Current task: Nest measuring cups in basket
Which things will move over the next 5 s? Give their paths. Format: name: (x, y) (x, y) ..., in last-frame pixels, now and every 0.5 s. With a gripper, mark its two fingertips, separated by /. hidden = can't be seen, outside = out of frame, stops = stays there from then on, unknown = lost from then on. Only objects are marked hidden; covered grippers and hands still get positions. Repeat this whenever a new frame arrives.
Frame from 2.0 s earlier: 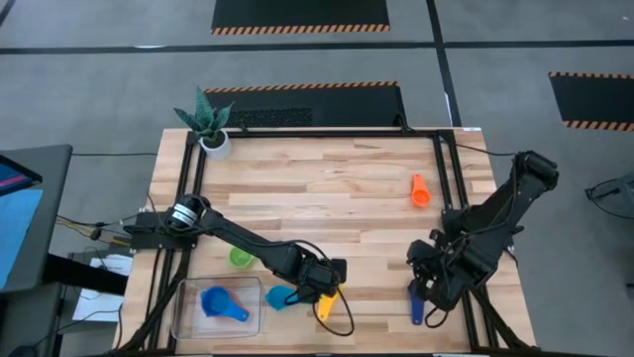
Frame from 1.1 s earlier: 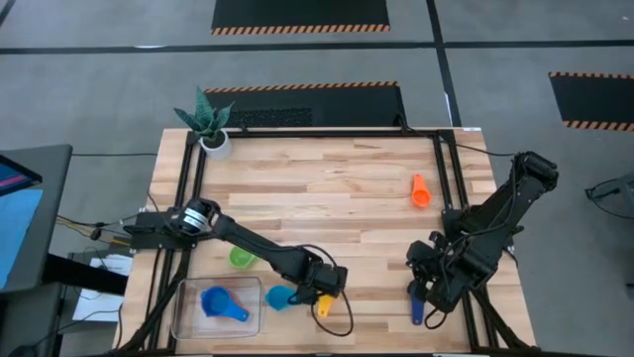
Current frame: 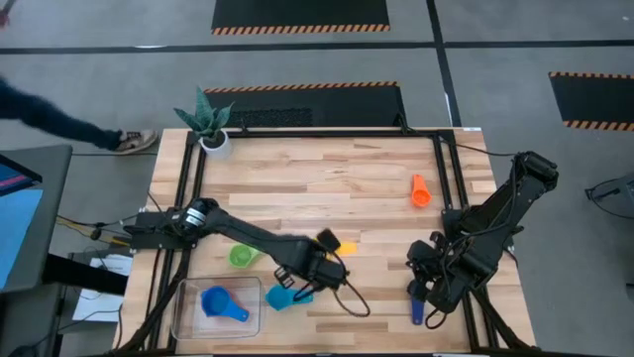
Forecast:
yellow measuring cup: (329, 251) (298, 241) (237, 248) (224, 268) (226, 283) (224, 290) (223, 297) stops
robot's left gripper: (311, 257)/(311, 257) (288, 260)/(288, 260) (227, 270)/(227, 270) (207, 281)/(207, 281) (207, 282)/(207, 282) (210, 280)/(210, 280) (194, 310)/(194, 310) (202, 302)/(202, 302) stops
robot's right gripper: (406, 263)/(407, 262) (387, 256)/(388, 255) (355, 239)/(356, 238) (340, 222)/(341, 221) (341, 225)/(342, 224) (343, 230)/(343, 229) stops

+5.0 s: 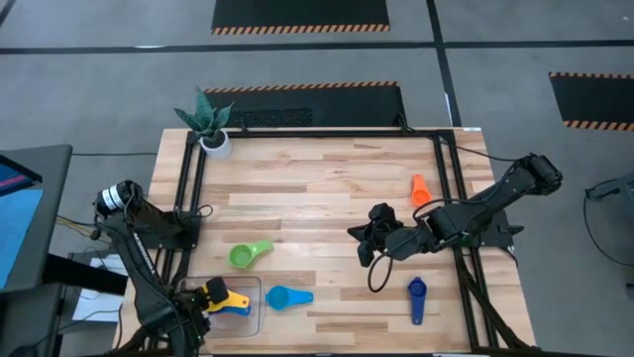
orange measuring cup: (420, 192) (420, 192) (420, 192) (420, 192) (420, 192) (420, 192) (420, 192) (420, 192) (420, 192) (380, 216) (347, 235)
robot's left gripper: (201, 302)/(200, 303) (204, 305)/(203, 306) (205, 303)/(202, 305) (200, 285)/(193, 290) (196, 288)/(195, 293) (251, 253)/(251, 254) (267, 191)/(268, 192) (284, 189)/(285, 190) (299, 200)/(299, 201) stops
robot's right gripper: (347, 231)/(348, 230) (348, 231)/(349, 230) (348, 231)/(349, 230) (348, 231)/(349, 230) (348, 231)/(349, 230) (343, 226)/(344, 225) (348, 168)/(349, 167) (410, 170)/(411, 169) (425, 189)/(426, 189) (380, 216)/(381, 215) (348, 235)/(348, 234)

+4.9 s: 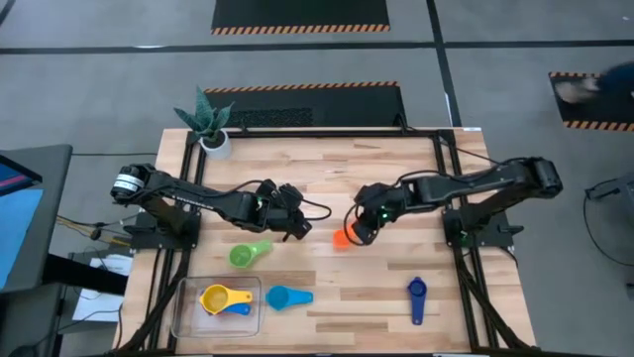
green measuring cup: (249, 254) (249, 254) (249, 254) (252, 248) (256, 242) (263, 238) (275, 235) (286, 232) (287, 236) (287, 239) (285, 242)
robot's left gripper: (299, 202)/(300, 203) (259, 219)/(259, 220) (240, 243)/(240, 244) (242, 256)/(242, 256) (244, 250)/(244, 250) (274, 231)/(274, 231) (291, 239)/(291, 239) (298, 228)/(298, 229) (290, 219)/(295, 223) (274, 224)/(284, 229) (270, 229)/(281, 233)
robot's right gripper: (351, 229)/(352, 229) (348, 243)/(348, 242) (355, 228)/(356, 227) (358, 228)/(358, 226) (360, 232)/(360, 230) (359, 229)/(360, 228) (359, 225)/(359, 224) (358, 221)/(359, 220) (362, 222)/(362, 220) (369, 217)/(370, 216) (370, 212)/(371, 211)

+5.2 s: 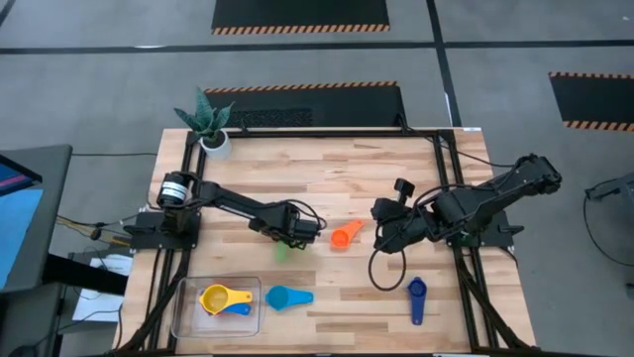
green measuring cup: (283, 244) (287, 243) (291, 249) (294, 255) (298, 262) (301, 261) (300, 262) (300, 262) (302, 262) (307, 264) (310, 268)
robot's left gripper: (276, 231)/(285, 235) (287, 231)/(287, 231) (280, 225)/(280, 225) (291, 241)/(291, 241) (297, 252)/(298, 252) (294, 251)/(302, 254) (292, 251)/(300, 256) (271, 246)/(279, 252) (272, 246)/(279, 252) (285, 259)/(292, 265) (289, 266)/(295, 273)

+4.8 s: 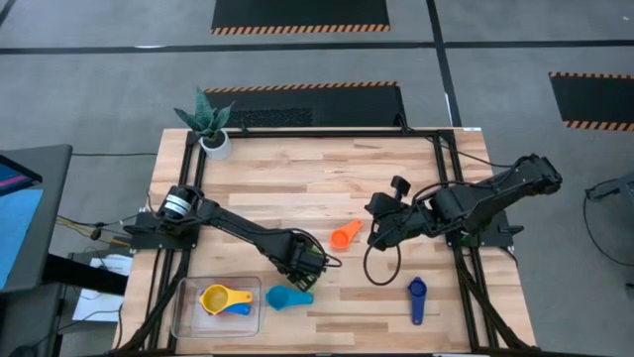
green measuring cup: (309, 267) (311, 270) (311, 269) (312, 270) (314, 271) (316, 272) (316, 270) (317, 269) (315, 265) (298, 263) (262, 281)
robot's left gripper: (288, 267)/(294, 273) (280, 258)/(286, 265) (291, 270)/(299, 275) (289, 272)/(297, 277) (298, 278)/(306, 283) (300, 285)/(308, 291) (311, 262)/(312, 272) (309, 266)/(308, 275) (305, 267)/(304, 276) (301, 267)/(301, 267) (245, 295)/(245, 295)

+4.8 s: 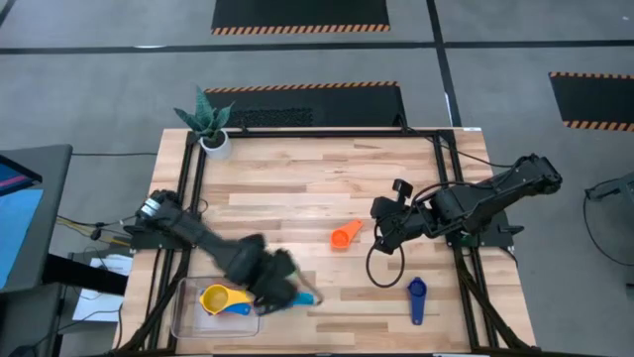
green measuring cup: (278, 268) (238, 300) (216, 309) (215, 298) (222, 298) (224, 297) (224, 297) (224, 297) (224, 297) (225, 296) (226, 293)
robot's left gripper: (267, 276)/(267, 276) (229, 321)/(229, 321) (208, 321)/(208, 321) (212, 307)/(212, 307) (215, 312)/(215, 312) (217, 309)/(218, 311) (207, 316)/(208, 326) (214, 320)/(214, 326) (226, 327)/(226, 327) (237, 319)/(237, 319) (248, 302)/(248, 302)
robot's right gripper: (371, 215)/(372, 213) (371, 215)/(372, 213) (359, 213)/(360, 211) (354, 211)/(354, 210) (354, 211)/(355, 210) (354, 211)/(355, 210) (354, 213)/(355, 211) (355, 213)/(356, 212) (355, 213)/(356, 212) (357, 213)/(358, 212) (362, 213)/(362, 211)

